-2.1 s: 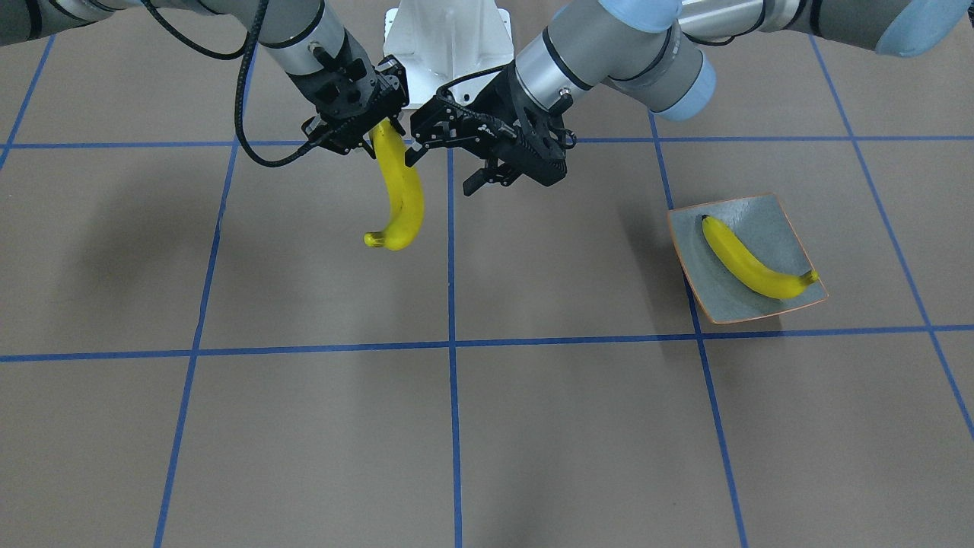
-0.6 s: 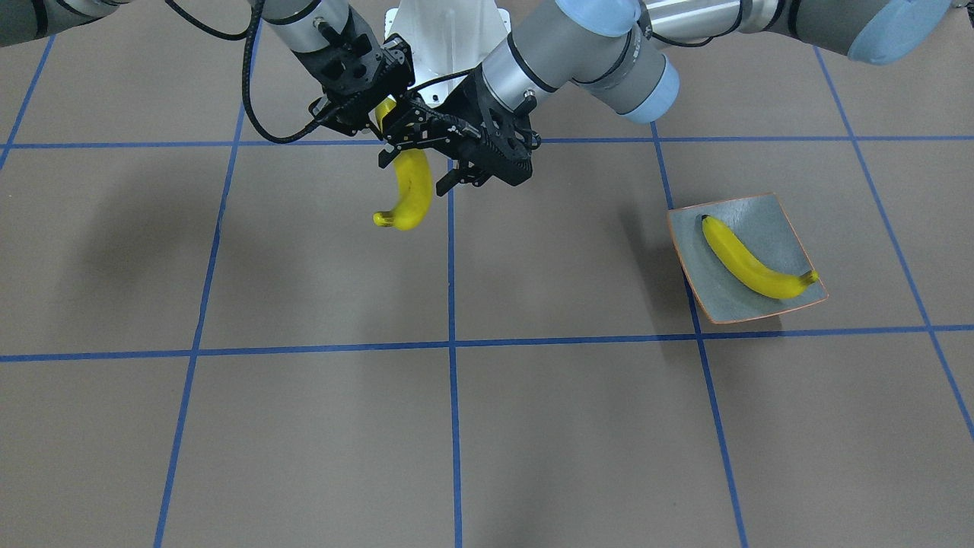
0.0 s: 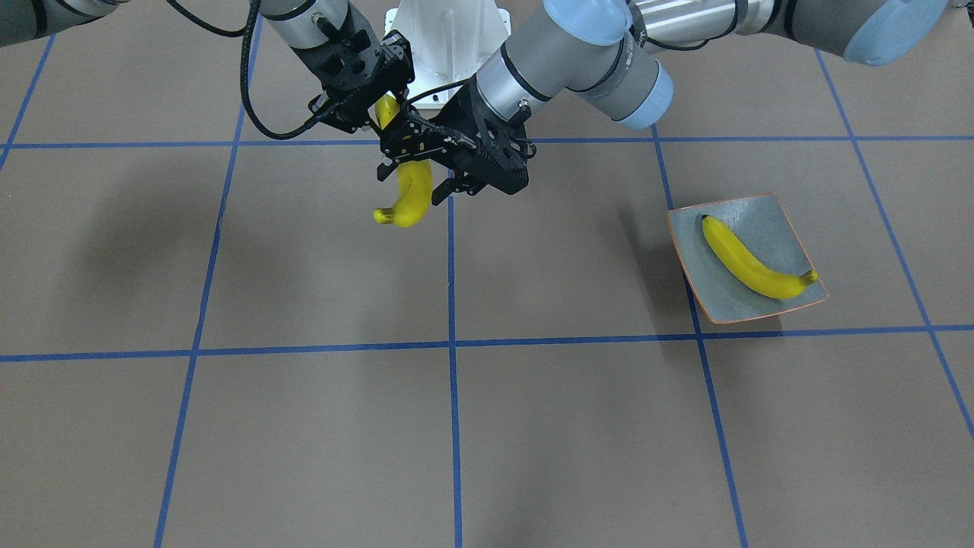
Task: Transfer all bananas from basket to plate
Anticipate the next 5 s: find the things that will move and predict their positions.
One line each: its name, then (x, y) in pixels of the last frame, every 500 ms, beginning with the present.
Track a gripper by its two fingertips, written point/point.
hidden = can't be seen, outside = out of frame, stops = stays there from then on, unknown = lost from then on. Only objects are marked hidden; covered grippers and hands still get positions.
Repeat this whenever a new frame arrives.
yellow banana: (409, 166) (410, 166) (412, 169) (414, 172) (431, 188) (526, 210) (651, 233) (732, 258) (752, 284) (740, 278) (730, 272)
robot's left gripper: (431, 201)/(381, 177) (424, 201)/(384, 182) (418, 203)/(394, 192) (420, 205)/(396, 195) (432, 217)/(408, 209) (519, 245)/(498, 240) (682, 261)/(663, 258) (736, 278)/(718, 277) (755, 300)/(736, 302) (752, 302)/(732, 304) (768, 290)/(727, 289)
robot's right gripper: (406, 112)/(382, 133) (405, 113)/(381, 133) (405, 113)/(381, 134) (413, 97)/(368, 135) (403, 89)/(351, 132) (330, 120)/(271, 156) (272, 159)/(211, 186) (267, 172)/(204, 196) stops

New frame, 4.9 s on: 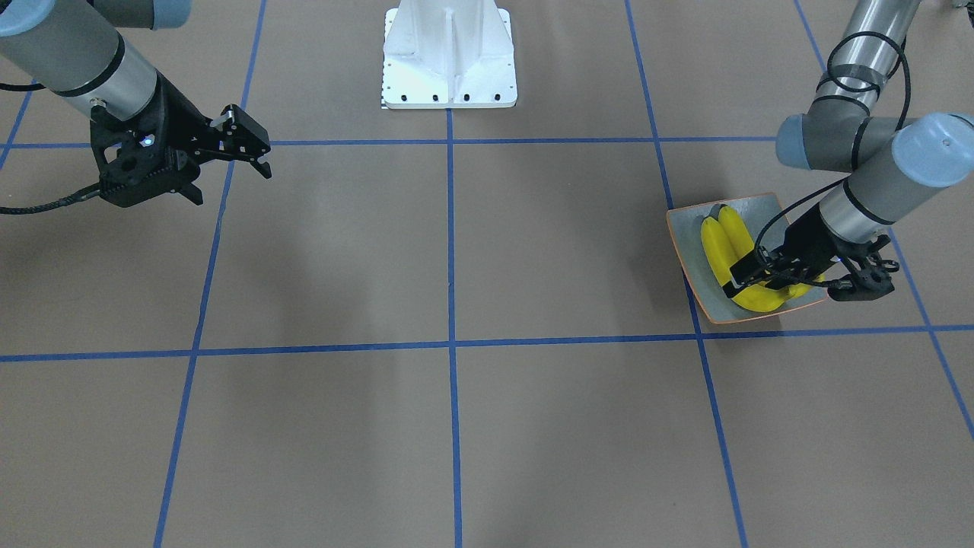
robot's left gripper: (764, 294)/(727, 295) (778, 288)/(738, 285) (859, 279)/(822, 272) (909, 263)/(874, 255) (913, 261)/(878, 252) (911, 264)/(875, 255) (905, 265)/(869, 255) stops
robot's right gripper: (267, 175)/(204, 200) (244, 181)/(180, 204) (188, 196)/(121, 213) (15, 245)/outside outside outside outside outside outside outside outside

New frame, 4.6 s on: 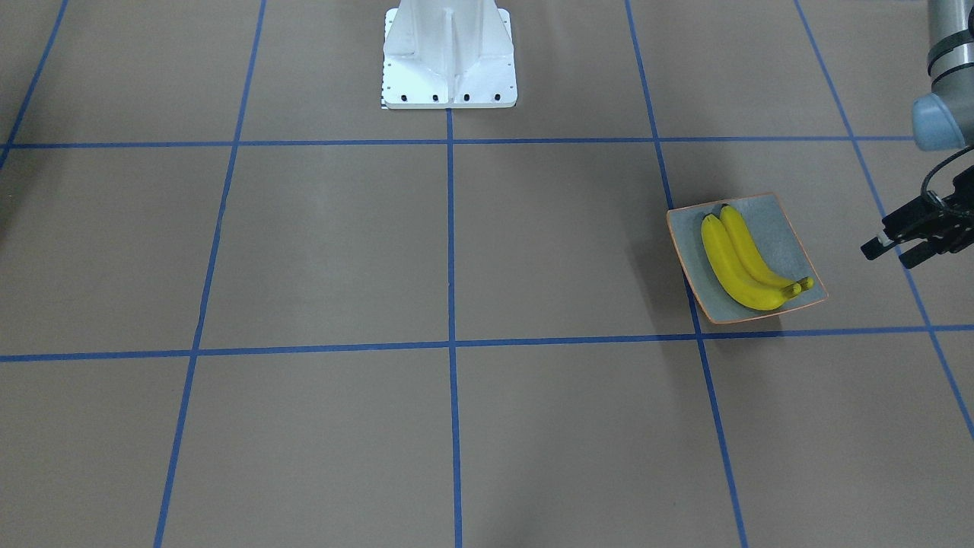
bright yellow banana: hidden hidden hidden hidden hidden hidden hidden hidden (276, 309) (334, 280) (392, 251)
robot's left gripper: (902, 265)/(865, 256) (901, 265)/(864, 256) (900, 265)/(863, 255) (899, 264)/(862, 253) (898, 263)/(861, 252) (896, 263)/(859, 253) (878, 265)/(840, 254) (844, 272)/(806, 260) (768, 287)/(726, 270) (585, 279)/(538, 265) (516, 266)/(466, 252)
robot's right gripper: outside outside outside outside outside outside outside (134, 287)/(103, 294) (321, 241)/(294, 246) (395, 212)/(371, 216) (420, 193)/(397, 198)

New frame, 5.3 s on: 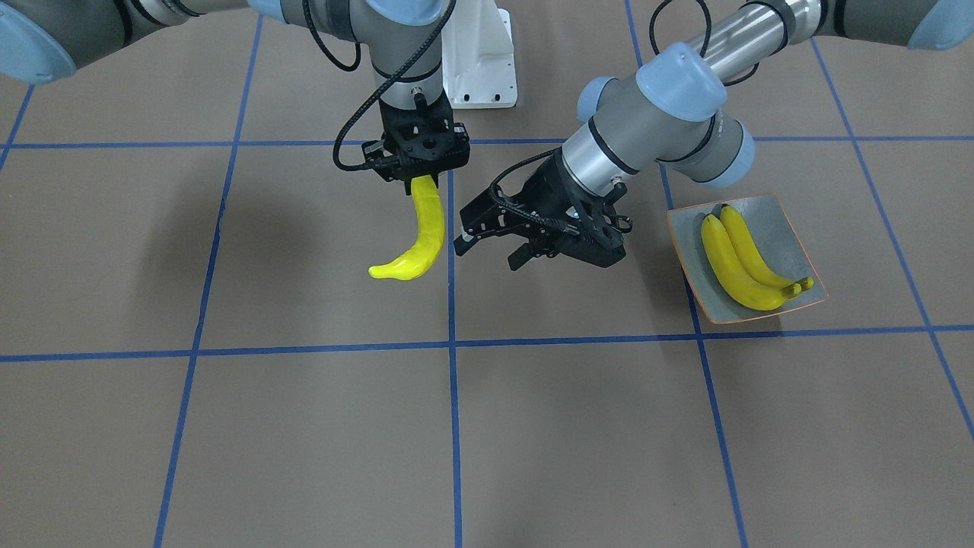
bright yellow banana: (426, 234) (443, 229) (448, 226) (449, 221) (449, 216) (449, 211) (449, 211) (449, 210) (452, 206) (455, 203) (548, 209)
robot's left gripper: (508, 266)/(458, 251) (506, 266)/(456, 251) (496, 257)/(444, 240) (494, 255)/(442, 238) (488, 252)/(436, 235) (480, 247)/(429, 229) (465, 233)/(414, 214) (449, 225)/(418, 213) (448, 223)/(427, 215) (450, 218)/(429, 209) (519, 233)/(499, 223)
robot's right gripper: (432, 186)/(409, 191) (449, 183)/(427, 191) (455, 175)/(435, 187) (454, 169)/(433, 183) (454, 162)/(435, 178) (460, 156)/(441, 172) (460, 156)/(441, 172) (460, 154)/(441, 170) (460, 153)/(439, 170) (469, 136)/(421, 174) (426, 154)/(373, 187)

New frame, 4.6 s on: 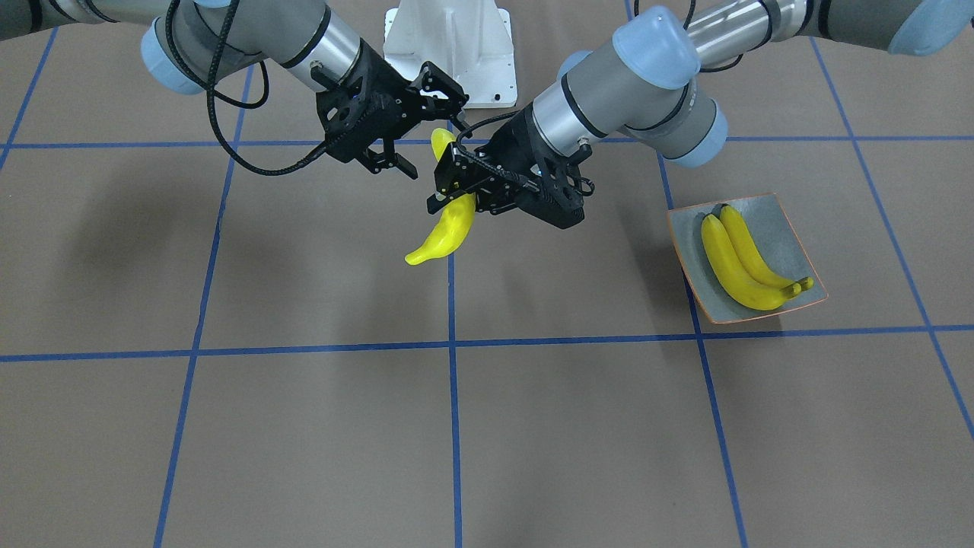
bright yellow banana: (455, 202) (565, 210) (676, 218) (744, 228) (796, 237) (847, 247) (858, 248) (861, 248) (850, 245) (828, 241) (806, 236)
robot's left gripper: (453, 218)/(431, 209) (540, 235)/(520, 225) (666, 239)/(648, 228) (732, 231)/(719, 230) (755, 246)/(745, 251) (830, 260)/(825, 268) (851, 270)/(847, 280) (849, 268)/(845, 277) (834, 254)/(829, 261) (803, 246)/(796, 252) (790, 247)/(782, 253)
robot's right gripper: (467, 137)/(417, 175) (419, 159)/(365, 190) (395, 181)/(340, 207) (388, 195)/(332, 218) (388, 203)/(332, 224) (391, 205)/(335, 226) (393, 205)/(337, 226) (394, 206)/(338, 226) (389, 207)/(334, 227) stops

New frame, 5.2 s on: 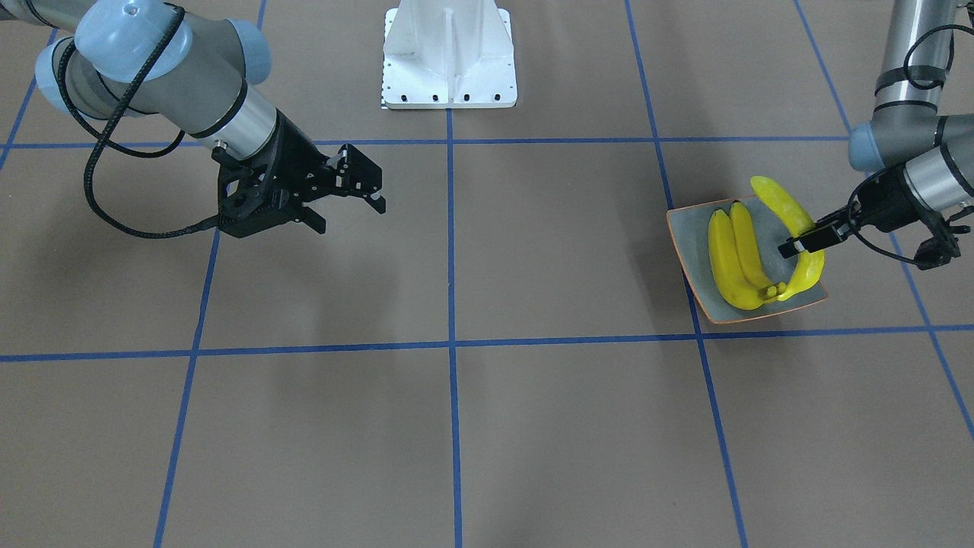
bright yellow banana: (799, 234) (788, 235) (777, 237) (767, 237) stops
robot's left gripper: (788, 247)/(780, 254) (786, 248)/(778, 255) (798, 241)/(780, 255) (800, 241)/(783, 255) (835, 261)/(821, 275) (896, 299)/(890, 314) (959, 342)/(936, 352) outside/(951, 359) outside/(951, 350) outside/(949, 345) outside/(943, 345)
robot's right gripper: (382, 210)/(327, 229) (382, 209)/(327, 228) (382, 208)/(327, 227) (382, 207)/(327, 227) (331, 216)/(277, 234) (177, 258)/(120, 273) outside outside outside outside outside

